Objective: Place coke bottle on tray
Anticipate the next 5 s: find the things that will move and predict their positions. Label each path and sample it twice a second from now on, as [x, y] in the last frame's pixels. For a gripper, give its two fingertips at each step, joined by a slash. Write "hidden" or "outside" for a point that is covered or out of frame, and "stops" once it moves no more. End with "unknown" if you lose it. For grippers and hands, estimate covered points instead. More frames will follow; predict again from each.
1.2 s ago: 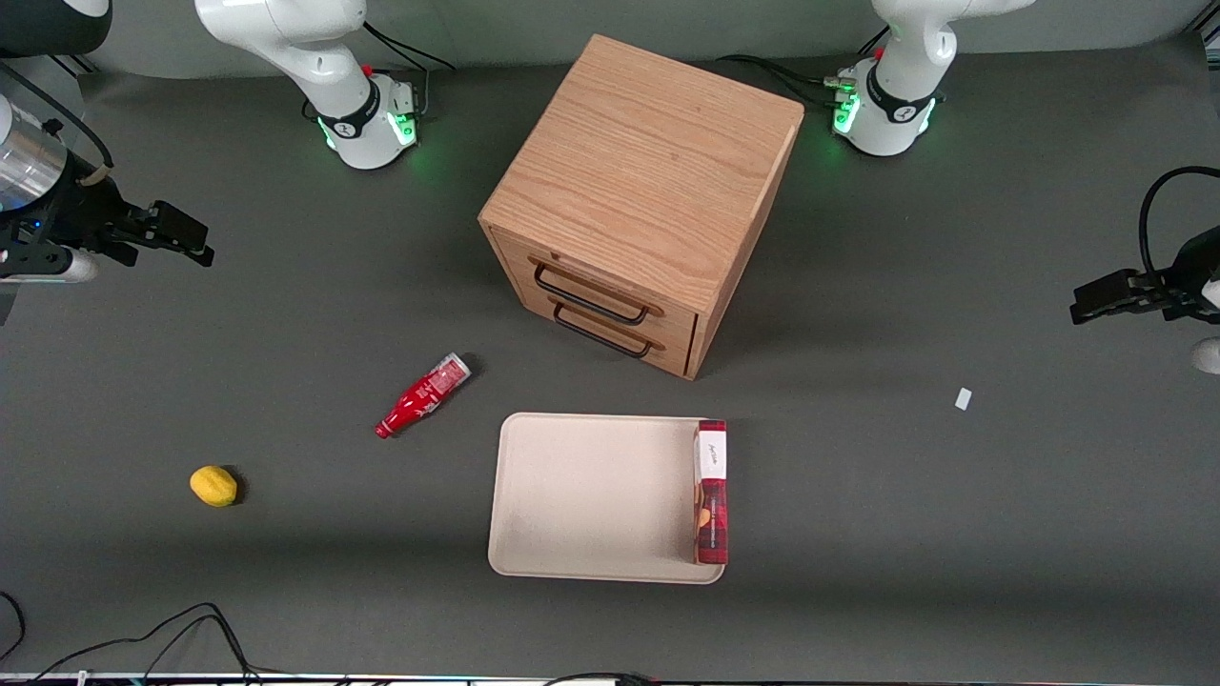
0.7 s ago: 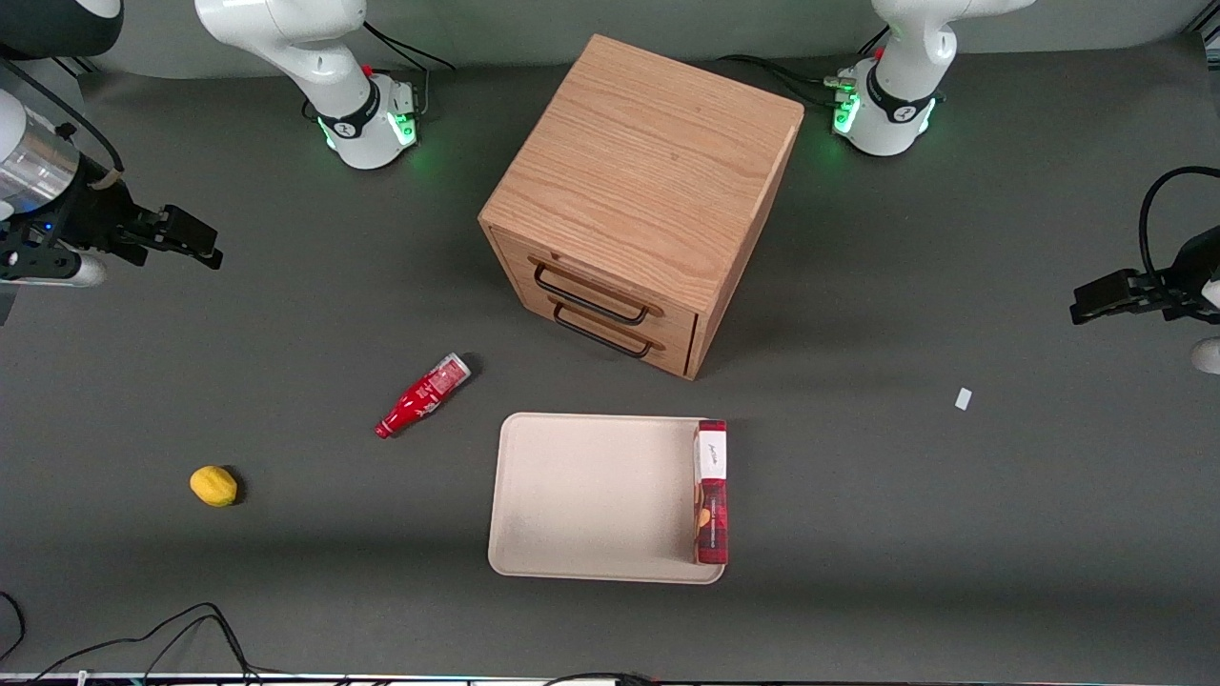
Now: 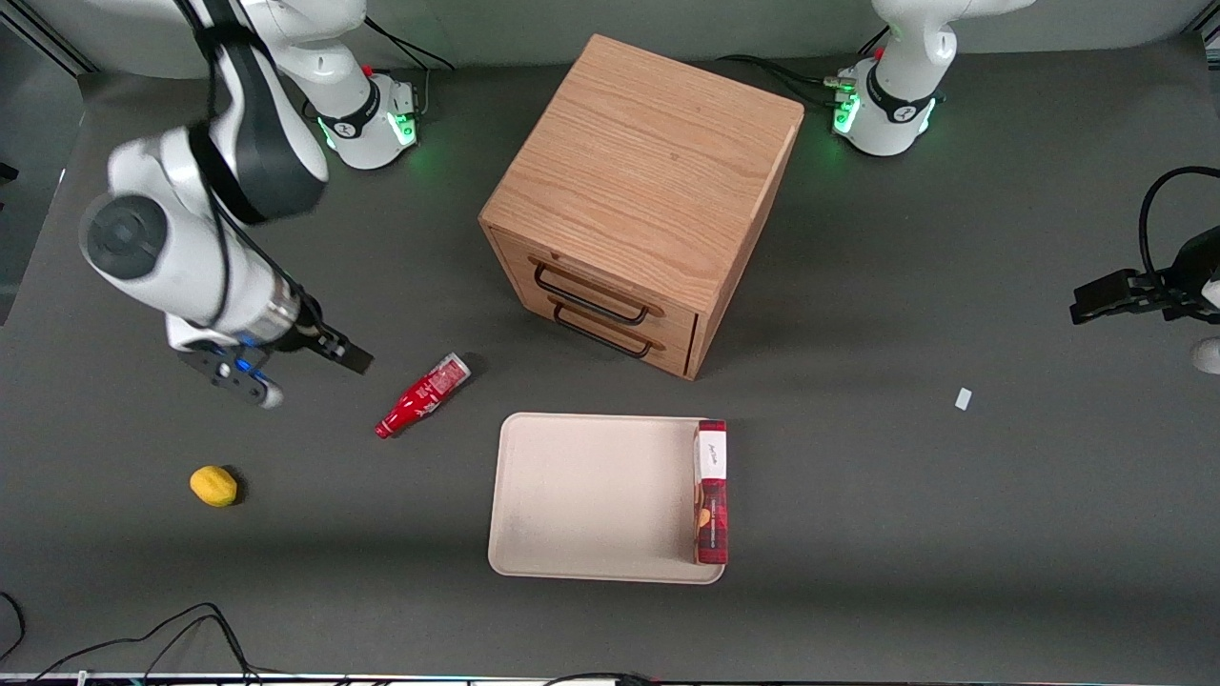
red coke bottle: [425, 394] [425, 394] [423, 394] [421, 393] [414, 399] [398, 399] [403, 407] [448, 438] [496, 474] [522, 491] [524, 490]
gripper: [318, 334]/[367, 364] [394, 367]/[426, 403] [411, 369]/[442, 404] [418, 377]/[440, 402] [417, 388]/[435, 408] [384, 386]/[409, 406] [380, 393]/[415, 403] [457, 457]/[494, 454] [494, 486]/[526, 482] [511, 484]/[541, 482] [507, 489]/[547, 486]

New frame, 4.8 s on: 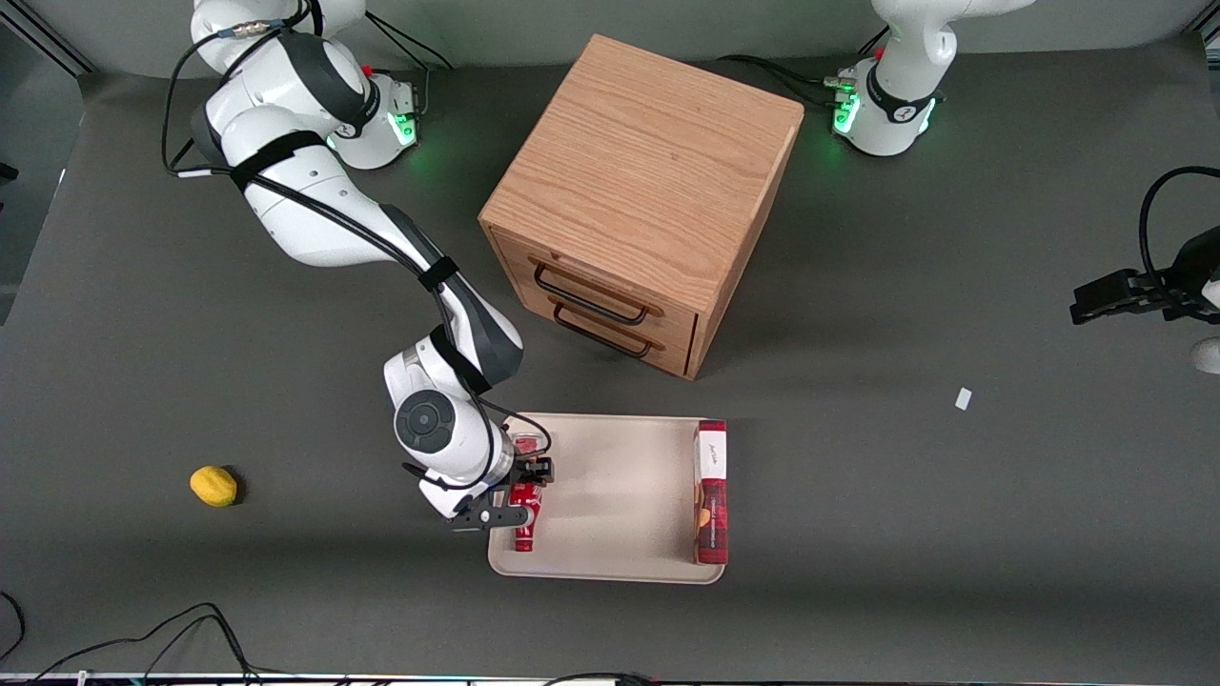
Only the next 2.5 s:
gripper: [510, 484]/[543, 482] [501, 490]/[551, 487] [464, 500]/[520, 497] [326, 452]/[387, 448] [231, 329]/[295, 330] [168, 236]/[233, 238]

